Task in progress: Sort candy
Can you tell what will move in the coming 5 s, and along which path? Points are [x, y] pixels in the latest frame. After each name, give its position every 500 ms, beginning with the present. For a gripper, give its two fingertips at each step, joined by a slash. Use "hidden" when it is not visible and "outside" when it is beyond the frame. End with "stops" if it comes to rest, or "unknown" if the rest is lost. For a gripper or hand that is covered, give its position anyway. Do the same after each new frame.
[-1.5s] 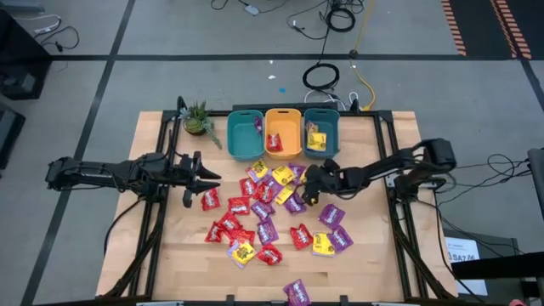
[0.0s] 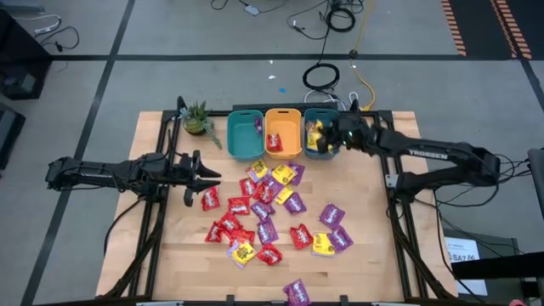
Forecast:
red candy packet: [264, 193] [264, 193] [264, 193] [264, 193] [264, 193] [264, 193] [265, 193] [265, 193] [271, 170] [278, 135] [279, 119]
robot's right gripper: [319, 129]/[320, 129] [319, 118]/[323, 116] [320, 118]/[330, 113] [330, 131]/[339, 127] [302, 168]/[307, 159] [268, 194]/[270, 182] [259, 199]/[263, 188] [265, 198]/[265, 198] [269, 178]/[269, 178] [278, 130]/[279, 130] [278, 114]/[280, 112]

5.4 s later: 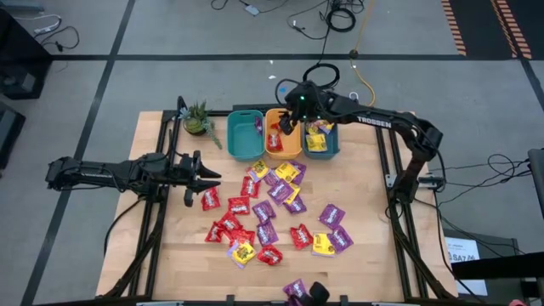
purple candy packet: [332, 216] [332, 216] [332, 216] [332, 216] [332, 216] hidden hidden hidden hidden [337, 204] hidden
robot's right gripper: [279, 116]/[286, 109] [283, 119]/[292, 109] [304, 143]/[312, 134] [328, 180]/[339, 173] [323, 210]/[334, 205] [327, 217]/[338, 216] [332, 217]/[337, 216] [325, 186]/[325, 186] [337, 188]/[340, 187] [336, 205]/[350, 198] [332, 212]/[344, 200]

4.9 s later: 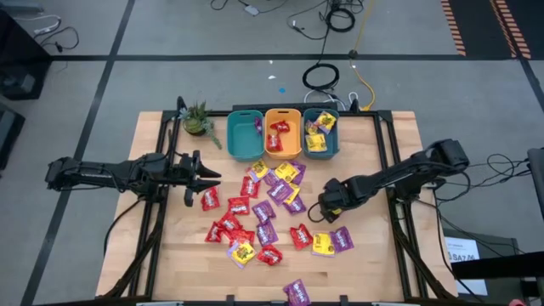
purple candy packet: hidden hidden [297, 166] [249, 128] [233, 123] [241, 138] [243, 143] stops
robot's right gripper: [332, 211]/[345, 199] [336, 206]/[337, 204] [297, 166]/[298, 165] [244, 124]/[245, 122] [234, 127]/[239, 119] [235, 128]/[242, 116] [235, 129]/[243, 116] [273, 140]/[284, 127] [298, 186]/[314, 176] [307, 259]/[323, 247] [298, 300]/[314, 289]

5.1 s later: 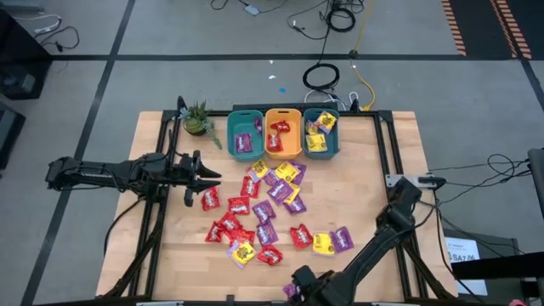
purple candy packet: [297, 293] hidden hidden hidden [247, 171] [241, 118] [242, 125] [243, 133] [250, 141] stops
robot's right gripper: [296, 300]/[312, 290] [292, 297]/[309, 290] [304, 287]/[305, 287] [285, 243]/[286, 243] [249, 158]/[249, 158] [242, 114]/[243, 114] [240, 120]/[247, 114] [236, 125]/[246, 117] [238, 126]/[247, 116] [253, 120]/[263, 110] [277, 138]/[288, 128]

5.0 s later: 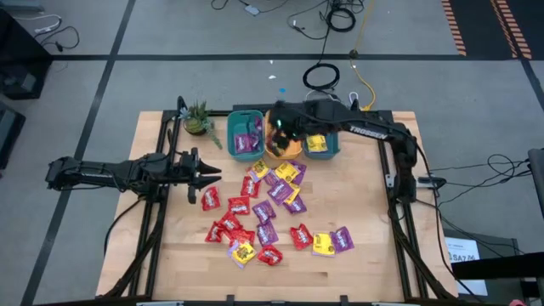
red candy packet: [210, 199] [210, 199] [210, 199] [210, 199] [209, 198] [209, 198] [207, 197] [224, 173] [247, 143] [268, 128] [287, 135]
robot's left gripper: [222, 171]/[222, 177] [220, 170]/[221, 177] [210, 154]/[212, 160] [205, 166]/[211, 169] [206, 185]/[212, 186] [208, 193]/[214, 195] [208, 195]/[208, 195] [211, 189]/[211, 189] [240, 144]/[240, 144] [274, 124]/[275, 125] [274, 125]/[277, 131]
robot's right gripper: [277, 138]/[288, 128] [293, 174]/[305, 162] [308, 215]/[319, 207] [320, 218]/[328, 212] [322, 224]/[328, 215] [326, 231]/[330, 221] [325, 232]/[330, 223] [324, 229]/[328, 220] [321, 220]/[327, 212] [322, 216]/[329, 211] [319, 208]/[327, 205]

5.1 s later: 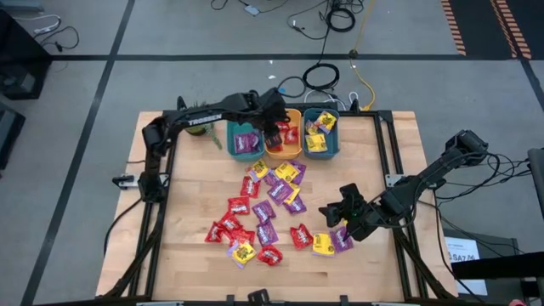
red candy packet: [239, 205] [239, 205] [239, 205] [239, 205] [239, 205] [239, 205] hidden hidden [261, 143] [283, 122] [285, 144]
robot's left gripper: [274, 124]/[276, 131] [275, 125]/[277, 132] [275, 129]/[279, 135] [265, 140]/[269, 146] [236, 174]/[242, 177] [240, 204]/[246, 207] [236, 212]/[239, 214] [239, 202]/[239, 202] [263, 146]/[263, 146] [283, 123]/[284, 125] [278, 120]/[281, 123]
robot's right gripper: [319, 208]/[327, 205] [320, 208]/[328, 204] [320, 209]/[328, 204] [320, 211]/[327, 206] [321, 216]/[328, 209] [320, 219]/[326, 212] [320, 220]/[326, 212] [320, 220]/[325, 211] [317, 215]/[324, 208] [315, 202]/[323, 199] [314, 197]/[322, 194]

